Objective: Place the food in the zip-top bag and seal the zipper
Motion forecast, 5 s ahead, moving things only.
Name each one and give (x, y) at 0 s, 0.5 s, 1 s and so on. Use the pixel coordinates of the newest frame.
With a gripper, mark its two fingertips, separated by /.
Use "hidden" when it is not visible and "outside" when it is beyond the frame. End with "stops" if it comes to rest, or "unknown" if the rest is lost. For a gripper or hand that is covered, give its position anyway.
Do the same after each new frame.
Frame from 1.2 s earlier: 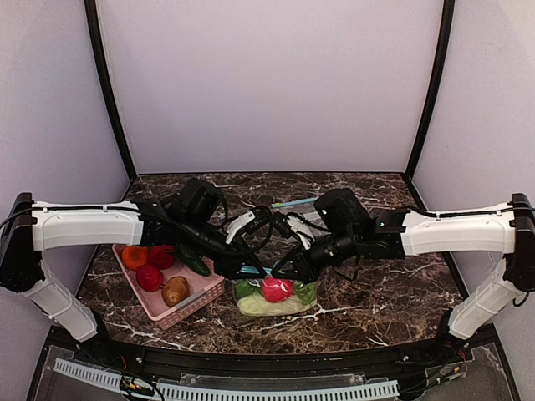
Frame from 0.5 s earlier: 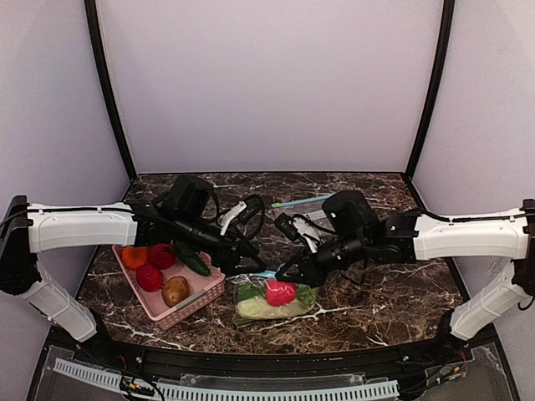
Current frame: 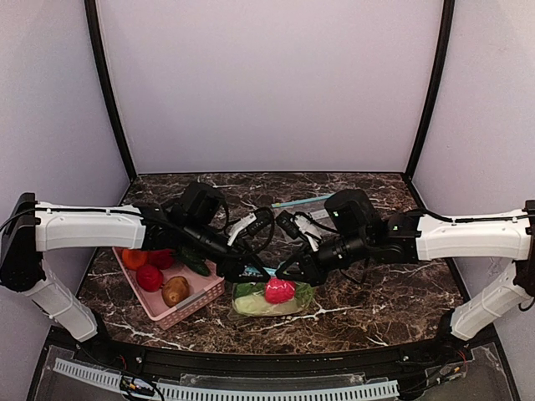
zip-top bag filled with vegetables: (273, 294) (277, 291) (278, 291) (276, 292) (275, 292) (274, 290) (270, 284) (268, 282) (265, 279) (263, 277) (260, 275)
left gripper: (270, 277)/(267, 280) (268, 274)/(265, 278) (267, 276)/(264, 280) (265, 275)/(263, 278) (265, 274)/(262, 278) (264, 273)/(261, 276) (257, 261)/(254, 266) (252, 256)/(249, 260) (248, 251)/(244, 255) (244, 248)/(241, 252) (241, 245)/(238, 248)
right gripper: (276, 273)/(278, 277) (279, 267)/(282, 271) (283, 253)/(280, 266) (277, 260)/(275, 271) (274, 266)/(275, 273) (274, 267)/(276, 271) (276, 260)/(278, 264) (280, 260)/(282, 264) (284, 260)/(286, 264) (288, 260)/(290, 264) (292, 260)/(294, 264)

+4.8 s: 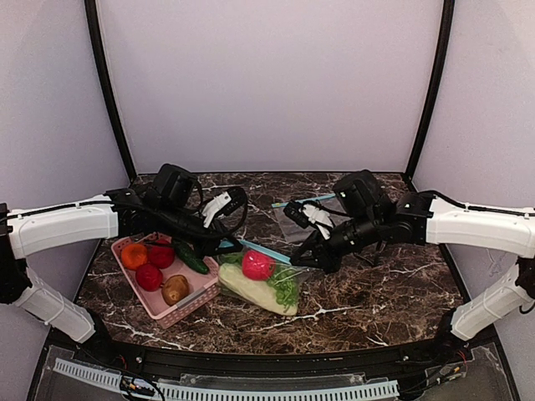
left gripper: (242, 246)/(239, 250) (239, 242)/(236, 245) (238, 241)/(235, 245) (240, 244)/(237, 247) (248, 257)/(245, 260) (247, 256)/(243, 260) (248, 251)/(238, 258) (224, 221)/(211, 231) (166, 210)/(161, 219) (130, 216)/(129, 226) (125, 227)/(125, 238)
right gripper: (290, 260)/(293, 264) (295, 260)/(297, 264) (297, 260)/(300, 264) (300, 260)/(302, 264) (302, 272)/(304, 276) (303, 264)/(306, 270) (308, 248)/(314, 255) (317, 239)/(324, 246) (358, 216)/(363, 226) (390, 214)/(393, 229) (395, 217)/(397, 235)

